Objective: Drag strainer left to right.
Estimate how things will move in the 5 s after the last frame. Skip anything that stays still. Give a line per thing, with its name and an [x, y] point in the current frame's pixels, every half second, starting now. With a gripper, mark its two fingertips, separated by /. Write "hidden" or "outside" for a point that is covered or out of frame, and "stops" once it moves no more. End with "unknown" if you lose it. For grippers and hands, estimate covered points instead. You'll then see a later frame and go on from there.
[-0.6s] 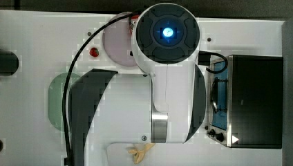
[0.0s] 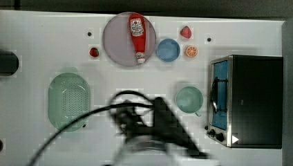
green oval strainer: [69, 101] [69, 101] [69, 101] [69, 101] [69, 101] [72, 101] [75, 100] [83, 99] [99, 99] [115, 99] [131, 99]
gripper: [156, 142]/[132, 111] [81, 117]/[63, 92] [47, 125]/[41, 102] [55, 116]/[53, 95] [76, 112]/[77, 94] [82, 110]/[83, 92] [87, 112]/[88, 94] [100, 108]/[102, 90] [113, 106]/[115, 88] [127, 106]/[128, 88] [143, 106]/[144, 88]

